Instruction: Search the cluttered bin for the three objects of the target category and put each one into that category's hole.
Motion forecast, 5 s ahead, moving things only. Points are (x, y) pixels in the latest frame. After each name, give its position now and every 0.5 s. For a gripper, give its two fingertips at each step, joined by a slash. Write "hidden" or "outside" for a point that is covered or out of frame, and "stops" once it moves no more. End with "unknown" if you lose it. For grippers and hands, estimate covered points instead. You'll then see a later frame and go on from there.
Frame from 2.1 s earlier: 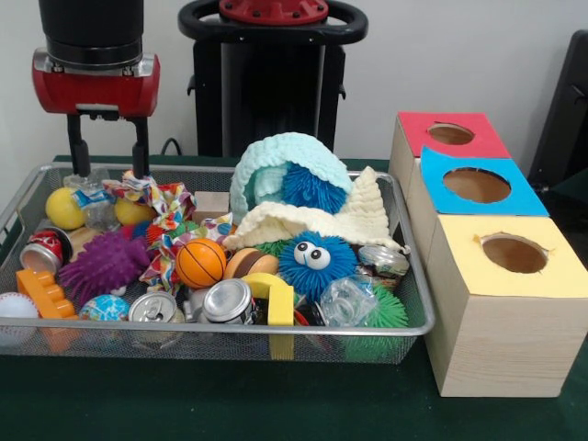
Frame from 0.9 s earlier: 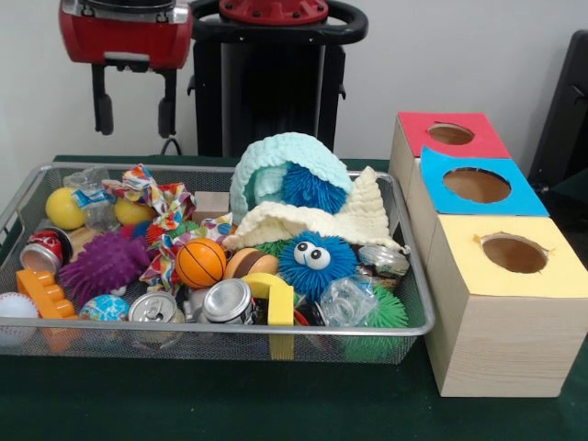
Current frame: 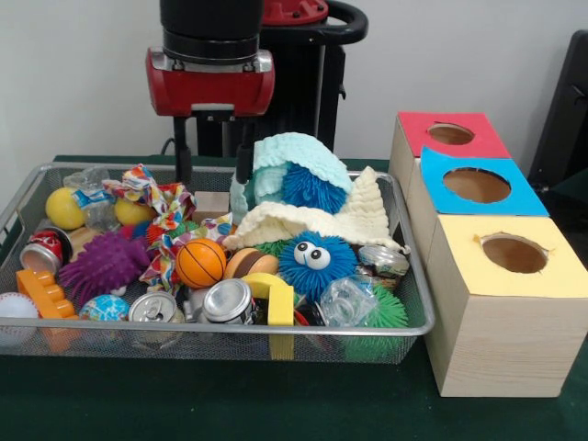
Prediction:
gripper: (236, 181)/(192, 183) (250, 179)/(207, 182) (252, 181)/(209, 184) (254, 198)/(212, 201) (257, 219)/(215, 222) (261, 226)/(219, 228) (280, 238)/(239, 241) (295, 250)/(255, 253) (295, 251)/(256, 253) (302, 249)/(263, 252) (303, 246)/(264, 249)

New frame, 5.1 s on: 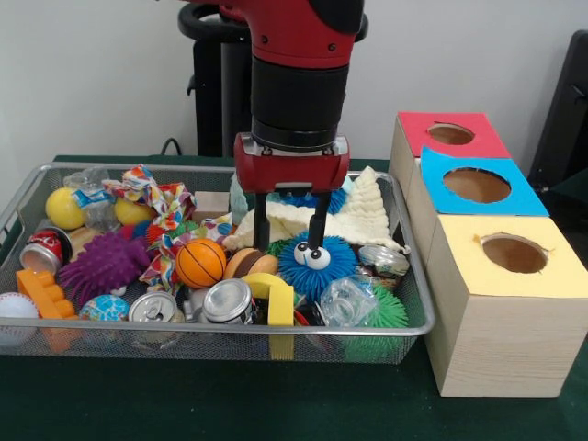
blue spiky ball with eyes: (317, 265) (317, 265) (317, 265) (317, 265) (316, 265) (315, 266) (312, 265) (297, 256) (255, 229) (222, 212) (189, 206)
gripper: (303, 246)/(264, 249) (300, 247)/(263, 249) (321, 250)/(286, 252) (327, 250)/(293, 253) (320, 257)/(287, 259) (315, 259)/(295, 261) (303, 260)/(303, 260) (282, 241)/(282, 241) (247, 208)/(247, 208) (209, 194)/(208, 194) (169, 189)/(169, 189)

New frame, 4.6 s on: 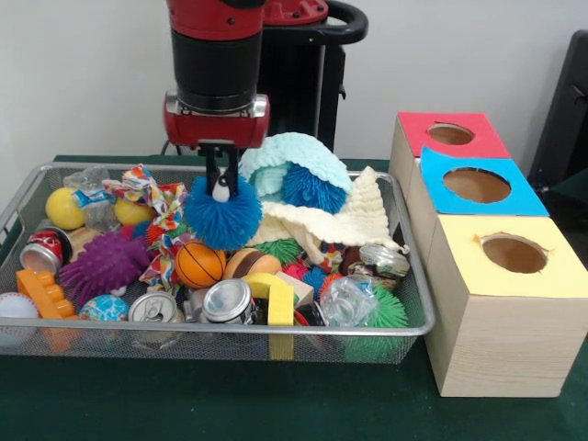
blue spiky ball with eyes: (222, 212) (174, 204) (150, 201) (144, 261) (142, 276) stops
gripper: (216, 194)/(216, 194) (176, 190)/(176, 190) (146, 181)/(146, 181) (154, 186)/(119, 184) (156, 187)/(117, 185) (160, 187)/(121, 185) (174, 187)/(135, 185) (211, 189)/(172, 189) (256, 189)/(218, 190) (282, 193)/(244, 195) (274, 215)/(236, 215)

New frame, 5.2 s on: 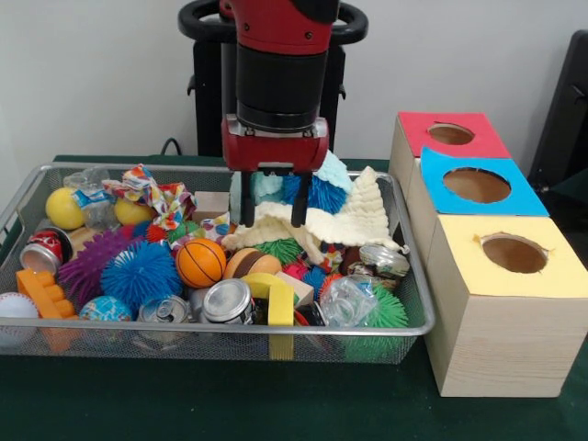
gripper: (286, 224)/(250, 225) (326, 233)/(290, 236) (336, 254)/(299, 257) (336, 279)/(298, 282) (333, 295)/(296, 298) (355, 292)/(318, 293) (348, 275)/(330, 274) (303, 274)/(303, 274) (317, 273)/(280, 272) (324, 269)/(287, 267) (326, 268)/(289, 267)

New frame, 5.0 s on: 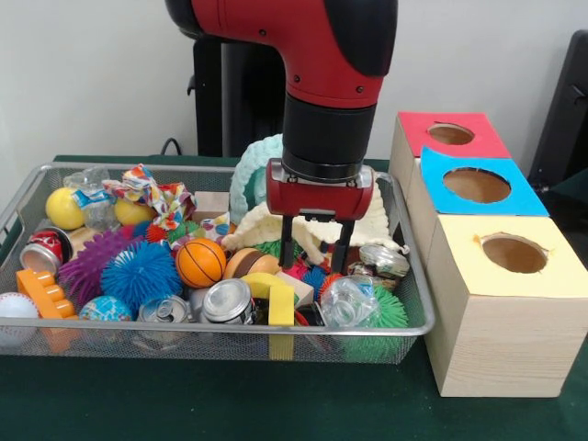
crushed clear plastic bottle: (349, 302) (349, 302) (349, 302) (349, 302) (354, 303) (364, 303) (368, 304) (367, 303) (359, 299) (354, 300) (354, 300)
gripper: (326, 268)/(289, 267) (340, 267)/(303, 266) (344, 267)/(307, 266) (344, 268)/(308, 267) (357, 277)/(322, 277) (371, 289)/(337, 290) (370, 298)/(340, 299) (367, 294)/(341, 294) (332, 267)/(332, 267) (320, 248)/(320, 248) (321, 247)/(317, 246)

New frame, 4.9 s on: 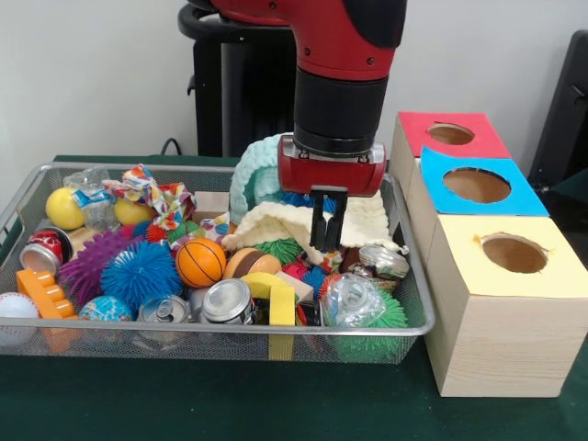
gripper: (319, 246)/(319, 246) (339, 248)/(302, 246) (339, 261)/(302, 260) (353, 268)/(315, 268) (371, 270)/(333, 271) (375, 273)/(337, 274) (370, 289)/(332, 290) (366, 305)/(331, 306) (352, 313)/(352, 313) (356, 311)/(356, 311) (378, 299)/(336, 300)

